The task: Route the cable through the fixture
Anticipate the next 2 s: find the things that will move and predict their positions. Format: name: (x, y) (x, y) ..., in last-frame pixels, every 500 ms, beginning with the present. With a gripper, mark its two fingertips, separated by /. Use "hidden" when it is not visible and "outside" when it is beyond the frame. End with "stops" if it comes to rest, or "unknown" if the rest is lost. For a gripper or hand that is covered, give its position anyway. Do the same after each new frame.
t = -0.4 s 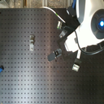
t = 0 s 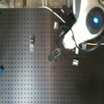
white cable with colored tape: (72, 36) (70, 36) (69, 34) (67, 33) (67, 33)
robot's right gripper: (75, 35)/(75, 35) (69, 31)/(70, 30) (66, 28)/(67, 27) (61, 28)/(62, 27) (61, 26)/(62, 25)

